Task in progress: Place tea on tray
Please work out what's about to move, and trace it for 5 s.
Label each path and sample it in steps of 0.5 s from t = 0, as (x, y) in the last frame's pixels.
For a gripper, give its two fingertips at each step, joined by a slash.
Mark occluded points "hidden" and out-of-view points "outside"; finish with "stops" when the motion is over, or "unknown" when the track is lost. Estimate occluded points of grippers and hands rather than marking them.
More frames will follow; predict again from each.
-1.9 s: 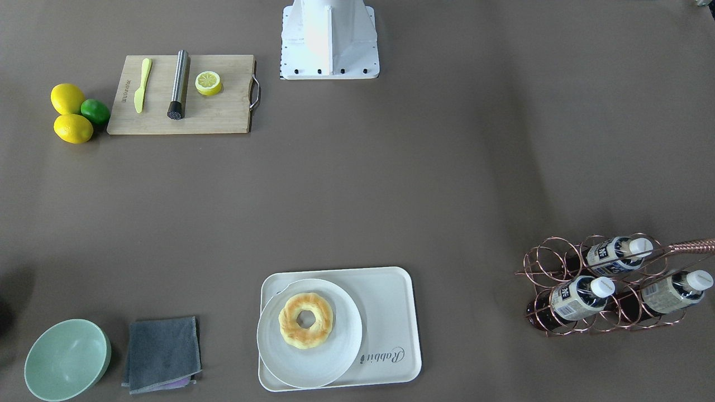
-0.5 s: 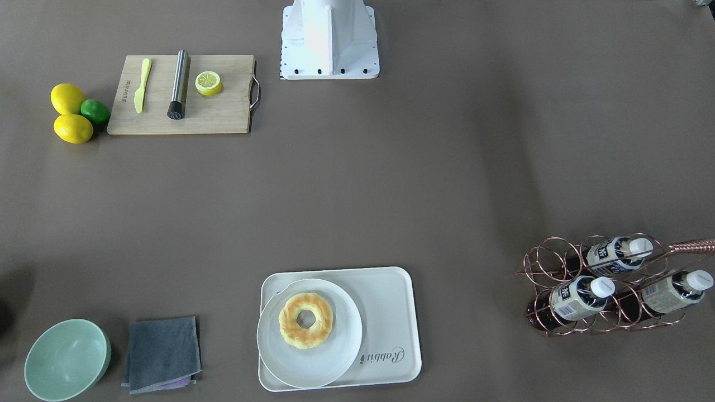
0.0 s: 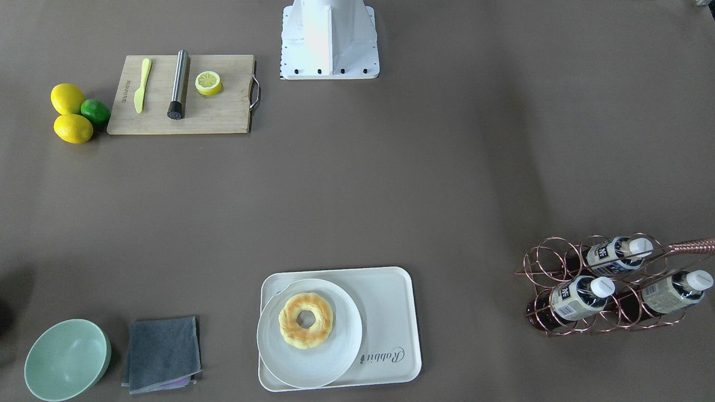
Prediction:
dark tea bottle with white cap: (606, 256) (606, 256) (606, 256) (606, 256) (606, 256) (606, 256) (606, 256) (606, 256) (606, 256) (608, 254) (623, 247)
robot's left gripper: outside outside outside/(704, 165) (711, 195)/(663, 187) (679, 215)/(631, 210) (654, 233)/(624, 230) (655, 237)/(625, 233) (659, 247)/(627, 243) (662, 254)/(630, 250) (662, 256)/(632, 253) (657, 254)/(638, 251)

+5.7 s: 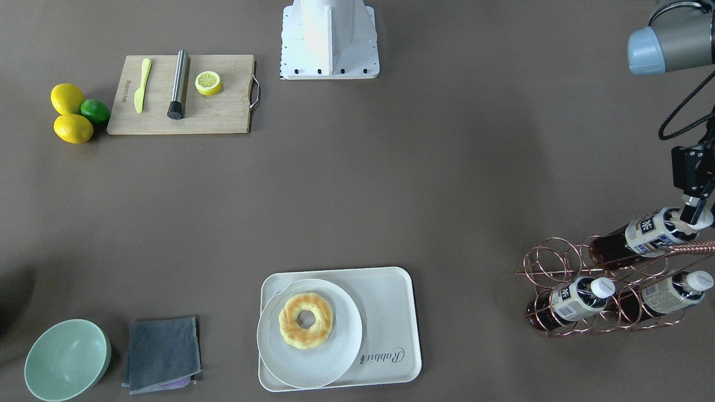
dark tea bottle with white cap: (645, 237) (556, 214) (468, 192) (384, 171) (358, 171) (332, 172) stops
robot's left gripper: outside/(694, 226) (702, 182)/(679, 176) (539, 174)/(518, 167) (395, 153)/(377, 146) (345, 142)/(329, 136) (338, 151)/(322, 146) (339, 153)/(323, 148) (345, 141)/(309, 129) (403, 150)/(355, 132) (515, 171)/(468, 155) (590, 174)/(542, 161)
robot's right gripper: outside outside (29, 181)/outside (80, 181)/(28, 212) (97, 178)/(46, 211) (100, 178)/(49, 211) (102, 178)/(51, 211) (114, 177)/(65, 210) (177, 162)/(133, 199) (248, 136)/(210, 173) (307, 114)/(273, 148)

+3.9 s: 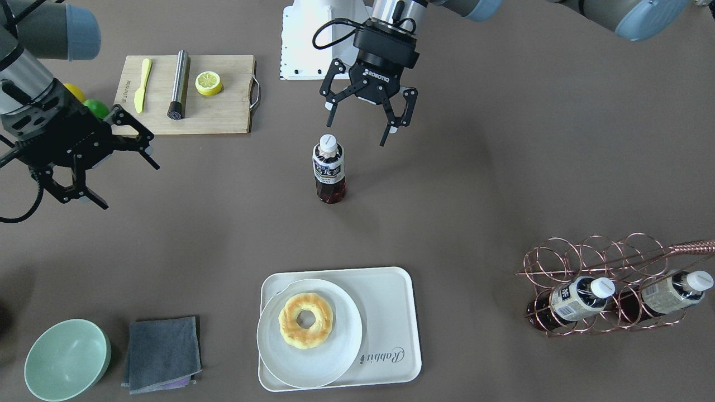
dark tea bottle with white cap: (330, 172) (330, 172) (330, 172) (330, 172) (330, 172) (330, 172) (330, 172) (337, 170) (349, 167) (363, 190) (379, 243)
robot's left gripper: (379, 143)/(330, 125) (487, 167)/(439, 151) (574, 174)/(527, 161) (604, 176)/(557, 164) (605, 178)/(558, 165) (605, 178)/(558, 165) (604, 178)/(557, 165) (603, 178)/(556, 165) (608, 176)/(560, 163) (697, 154)/(648, 141) outside
robot's right gripper: (156, 168)/(110, 204) (228, 143)/(189, 181) (293, 119)/(258, 154) (336, 109)/(304, 138) (351, 126)/(319, 152) (350, 135)/(320, 159) (350, 140)/(323, 159) (346, 145)/(332, 155) (357, 139)/(343, 149) (379, 149)/(363, 160) (422, 226)/(404, 236)

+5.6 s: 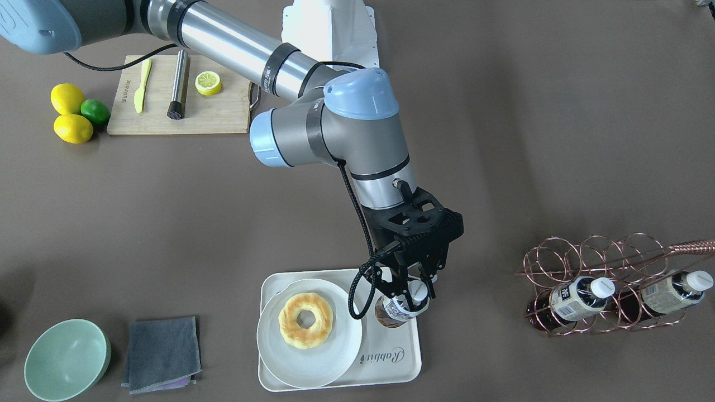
robot's right gripper: (429, 299)/(411, 310) (422, 304)/(404, 314) (418, 304)/(401, 314) (419, 300)/(397, 312) (401, 295)/(348, 318) (256, 301)/(202, 317) (65, 250)/(10, 261) outside outside outside outside

